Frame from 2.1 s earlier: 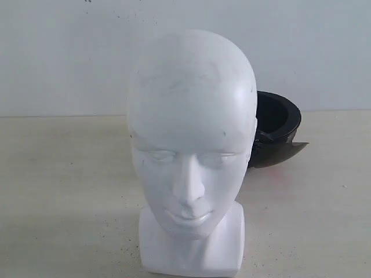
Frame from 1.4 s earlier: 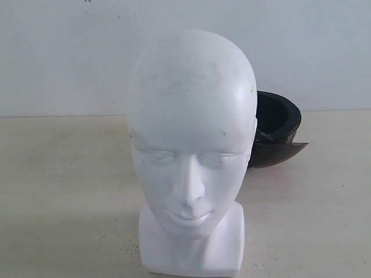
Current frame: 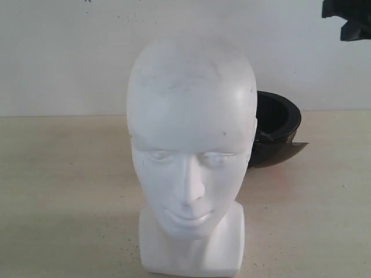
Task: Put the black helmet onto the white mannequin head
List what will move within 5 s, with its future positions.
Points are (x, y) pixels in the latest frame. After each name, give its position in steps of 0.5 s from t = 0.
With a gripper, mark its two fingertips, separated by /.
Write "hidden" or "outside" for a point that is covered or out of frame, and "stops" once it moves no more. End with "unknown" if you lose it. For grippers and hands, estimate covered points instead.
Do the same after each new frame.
black helmet with tinted visor: (256, 130) (257, 129) (258, 129) (279, 149) (305, 173) (310, 178) stops
right gripper: (323, 13)/(342, 36) (301, 47)/(321, 74) (278, 81)/(301, 111) outside outside outside (348, 125)/(366, 153) (358, 143)/(368, 172) (346, 175)/(352, 201) (335, 183)/(340, 210) (334, 192)/(332, 221)

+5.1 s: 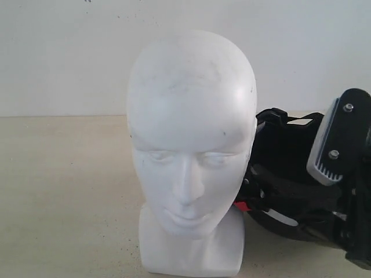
black helmet with tinted visor: (310, 178) (312, 176) (310, 178) (310, 178) (310, 178) (310, 178) (317, 180) (337, 172) (347, 106) (363, 47) hidden
right gripper: (333, 194)/(330, 223) (318, 190)/(310, 216) (316, 194)/(310, 221) (316, 194)/(310, 223) (311, 191)/(307, 218) (308, 189)/(305, 215) (313, 191)/(308, 218) (319, 170)/(310, 201) (329, 94)/(315, 126) outside outside

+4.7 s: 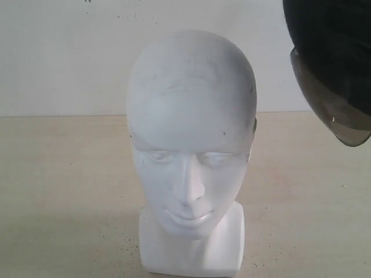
black helmet with tinted visor: (370, 35) hidden (370, 0) (256, 0) (142, 0) (82, 8) (45, 9) (39, 12) (66, 43) (95, 67) (118, 76)
right gripper: outside outside outside outside outside outside outside outside outside (163, 0)/(177, 0) (187, 0)/(204, 0)

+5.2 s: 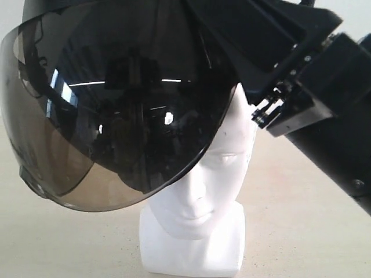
black helmet with tinted visor: (125, 78) (141, 76) (158, 82) (157, 89) stops
left gripper: outside outside (197, 3)/(174, 9) (205, 7)/(181, 13) (208, 10)/(183, 16) stops
right gripper: (194, 0)/(212, 0) (220, 7)/(237, 2) (252, 41)/(265, 35) (306, 41)/(323, 27) outside outside outside outside (317, 7)/(321, 0) (281, 17)/(292, 21) (242, 29)/(263, 43)

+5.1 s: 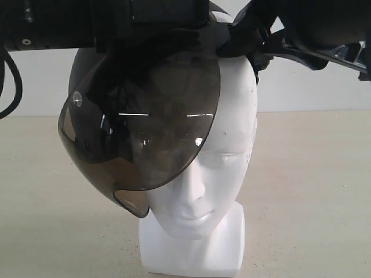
black helmet with tinted visor: (155, 90) (159, 90) (165, 92) (171, 93) (182, 101) (189, 104) (192, 107) (192, 111) (188, 113) stops
left gripper: (208, 12)/(183, 17) (221, 27)/(195, 30) (242, 53)/(215, 51) (264, 78)/(235, 72) (161, 30)/(140, 29) (126, 32)/(111, 34) (151, 81)/(138, 82) (132, 66)/(119, 67) (74, 12)/(62, 21) (55, 42)/(51, 72) (61, 50)/(59, 51)
right gripper: (232, 32)/(255, 49) (241, 37)/(267, 66) (242, 37)/(262, 82) (242, 36)/(258, 98) (270, 100)/(272, 138) (304, 152)/(304, 167) (334, 163)/(339, 165) (339, 126)/(343, 127) (329, 77)/(333, 79) (319, 17)/(323, 19) (339, 9)/(343, 10)

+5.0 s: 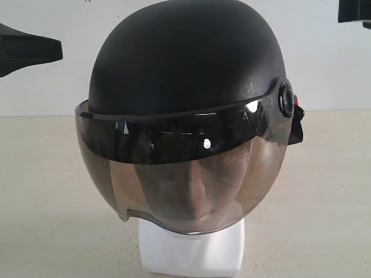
left gripper: (61, 50)/(59, 51) (93, 68)/(92, 68) (96, 63)/(94, 64) (68, 36)/(66, 37) outside outside outside outside outside outside outside
right gripper: (339, 9)/(343, 10) (297, 35)/(302, 37) (281, 39)/(287, 39) (368, 0)/(370, 0) (352, 171)/(362, 152) (352, 173)/(363, 153) outside outside outside outside outside

